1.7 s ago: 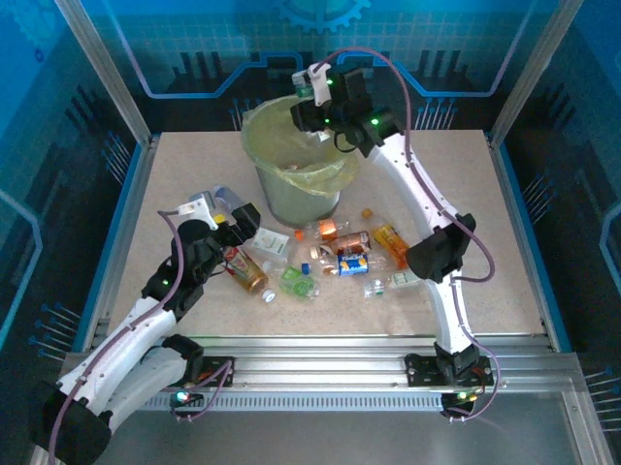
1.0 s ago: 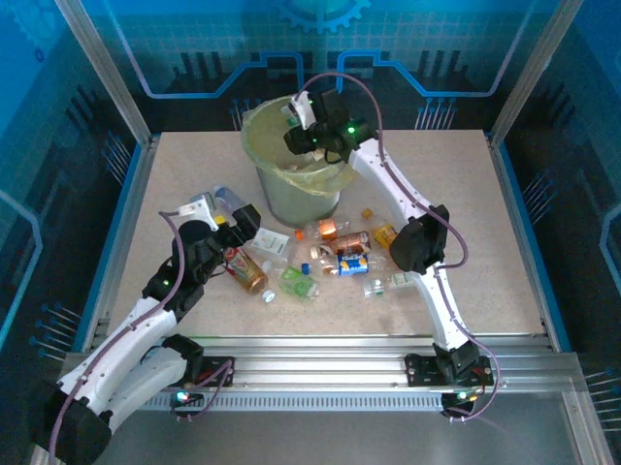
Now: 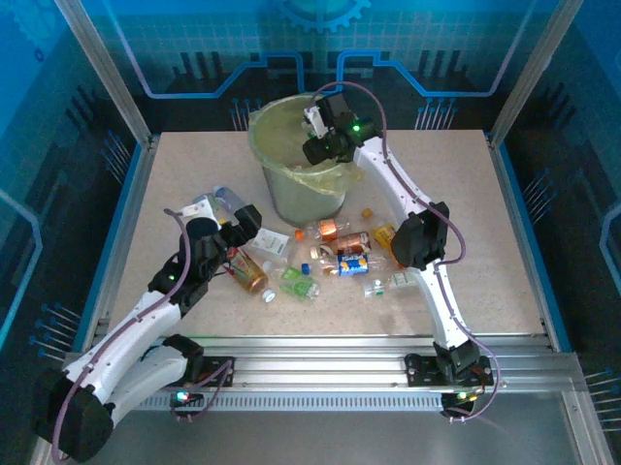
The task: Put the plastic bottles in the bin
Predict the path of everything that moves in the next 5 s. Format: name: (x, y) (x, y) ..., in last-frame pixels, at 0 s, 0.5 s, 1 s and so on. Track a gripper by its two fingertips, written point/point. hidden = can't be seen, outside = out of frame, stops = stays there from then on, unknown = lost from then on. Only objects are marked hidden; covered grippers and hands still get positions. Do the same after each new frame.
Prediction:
red and gold bottle with white cap: (245, 271) (245, 271) (245, 271) (245, 271) (245, 271) (245, 274) (242, 275) (237, 274) (230, 251) (237, 178) (264, 115)
robot's left gripper: (224, 221)/(252, 208) (220, 225)/(248, 210) (212, 246)/(240, 227) (211, 267)/(238, 246) (219, 272)/(247, 252) (221, 276)/(248, 256) (222, 279)/(243, 261) (220, 276)/(237, 260) (210, 253)/(227, 239) (213, 177)/(232, 166) (248, 94)/(270, 89)
robot's right gripper: (311, 153)/(330, 143) (301, 150)/(330, 134) (308, 112)/(343, 98) (353, 151)/(393, 142) (399, 187)/(438, 191) (400, 204)/(437, 209) (400, 206)/(437, 213) (397, 208)/(434, 214) (395, 208)/(432, 215) (393, 211)/(429, 217) (391, 214)/(427, 221)

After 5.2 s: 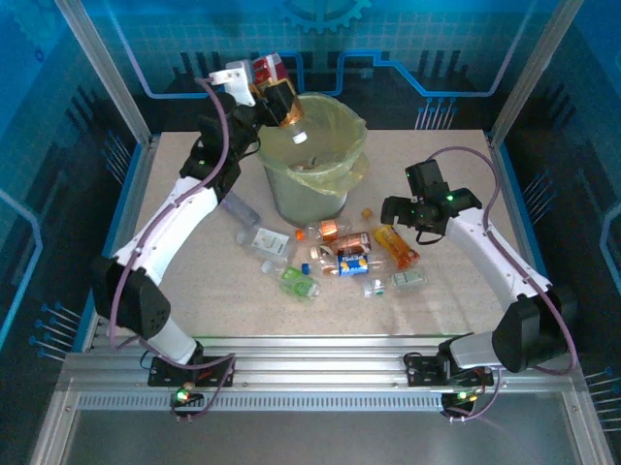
red and gold bottle with white cap: (279, 95) (303, 110) (310, 126) (310, 143) (306, 160) stops
robot's left gripper: (261, 84)/(284, 81) (287, 96)/(308, 98) (297, 112)/(318, 116) (296, 122)/(322, 130) (294, 119)/(324, 128) (275, 92)/(310, 101) (253, 141)/(287, 143) (246, 167)/(277, 164) stops
robot's right gripper: (390, 215)/(426, 221) (392, 214)/(428, 221) (393, 214)/(429, 222) (395, 214)/(431, 222) (396, 216)/(433, 224) (404, 226)/(440, 239) (413, 255)/(445, 274) (404, 269)/(433, 292) (394, 268)/(421, 292) (398, 269)/(419, 288) (397, 274)/(420, 294)

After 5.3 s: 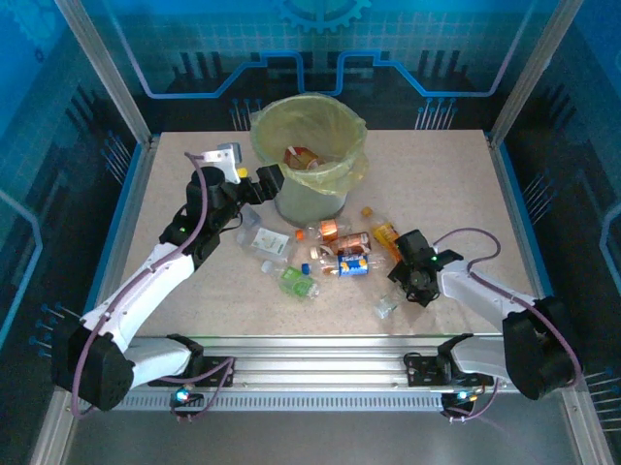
clear bottle with green cap and pale label: (401, 293) (411, 289) (402, 200) (367, 130) (334, 115) (325, 131) (328, 142) stops
robot's left gripper: (246, 170)/(277, 166) (241, 174)/(272, 168) (232, 188)/(262, 180) (228, 193)/(257, 182) (232, 198)/(260, 186) (233, 200)/(260, 188) (233, 201)/(260, 188) (231, 201)/(259, 188) (227, 206)/(256, 192) (226, 217)/(255, 202) (213, 216)/(239, 197)
robot's right gripper: (399, 278)/(417, 293) (411, 274)/(427, 284) (414, 192)/(434, 199) (352, 98)/(371, 96) (317, 106)/(334, 99) (312, 129)/(327, 120) (315, 145)/(332, 134) (309, 148)/(337, 130) (318, 120)/(351, 101) (355, 136)/(394, 126) (397, 179)/(438, 180)

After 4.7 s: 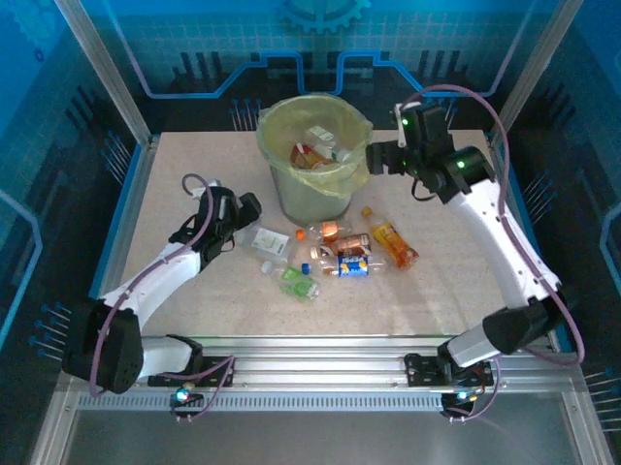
bluish clear bottle with white cap: (237, 206) (237, 206) (237, 206) (237, 206) (239, 205) (233, 194) (207, 150) (205, 115) (276, 98) (303, 119) (297, 130)
robot's left gripper: (221, 218)/(250, 202) (209, 214)/(234, 193) (215, 202)/(236, 180) (219, 204)/(236, 183) (221, 205)/(236, 186) (224, 199)/(233, 187) (195, 144)/(205, 132) (178, 94)/(196, 88) (274, 70)/(293, 74) (301, 95)/(318, 100) (284, 105)/(303, 110)
robot's right gripper: (376, 153)/(417, 147) (402, 192)/(442, 195) (410, 199)/(450, 206) (412, 199)/(451, 206) (409, 202)/(447, 209) (408, 203)/(447, 210) (408, 204)/(446, 212) (409, 209)/(446, 218) (425, 212)/(464, 223) (425, 217)/(465, 225) (422, 219)/(461, 226)

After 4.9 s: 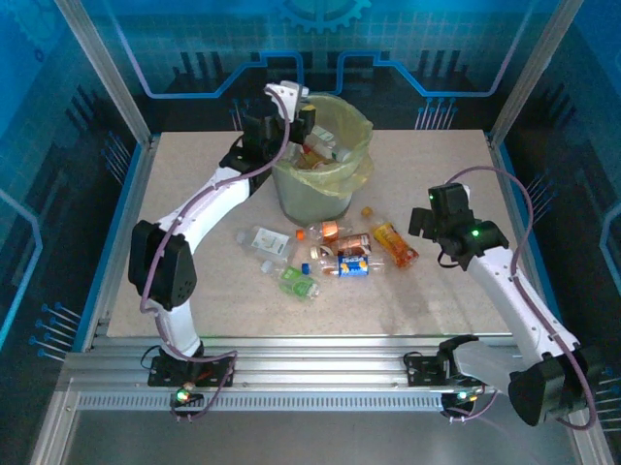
bluish clear bottle with white cap: (298, 128) (292, 140) (287, 158) stops
orange-label bottle with yellow cap: (391, 240) (391, 240) (391, 240) (391, 240) (391, 240) (391, 240) (394, 240) (399, 236) (404, 225) (413, 205) (399, 148)
robot's left gripper: (290, 103)/(308, 108) (278, 116)/(302, 121) (276, 113)/(310, 118) (261, 92)/(297, 95) (236, 164)/(269, 161) (216, 191)/(248, 181) (215, 192)/(247, 181) (214, 191)/(246, 180) (214, 193)/(245, 181) (212, 194)/(243, 180) (212, 199)/(242, 184)
robot's right gripper: (422, 219)/(461, 227) (411, 220)/(448, 224) (409, 222)/(442, 225) (405, 222)/(434, 222) (392, 229)/(419, 227) (383, 235)/(410, 231) (382, 241)/(407, 239) (386, 237)/(410, 236) (392, 235)/(407, 234) (402, 208)/(418, 207) (386, 151)/(402, 148)

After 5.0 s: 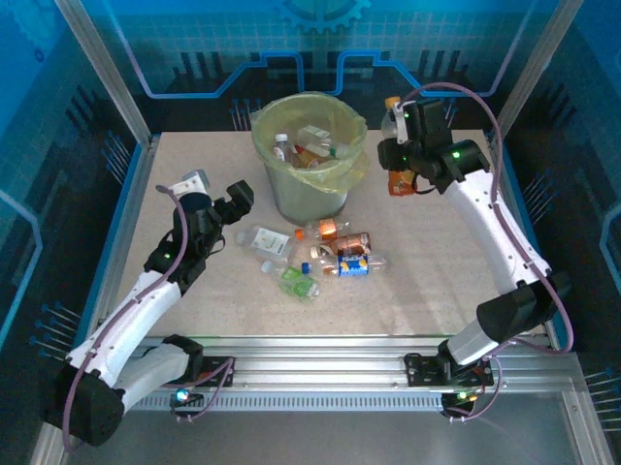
orange-label bottle with yellow cap: (399, 148) (366, 100) (331, 97) (313, 115) (306, 134) (301, 152) (298, 161) (295, 167) stops
robot's left gripper: (212, 199)/(242, 184) (213, 199)/(242, 184) (217, 201)/(245, 186) (218, 201)/(246, 186) (219, 202)/(247, 187) (219, 202)/(247, 187) (220, 202)/(247, 187) (222, 215)/(249, 198) (237, 255)/(261, 234) (262, 284)/(288, 265) (269, 287)/(297, 270)
robot's right gripper: (386, 151)/(403, 148) (352, 104)/(369, 99) (317, 99)/(333, 94) (298, 118)/(312, 112) (296, 133)/(313, 127) (283, 145)/(304, 139) (282, 145)/(306, 139) (299, 132)/(334, 123) (344, 175)/(382, 168) (363, 195)/(401, 192) (367, 197)/(404, 195)

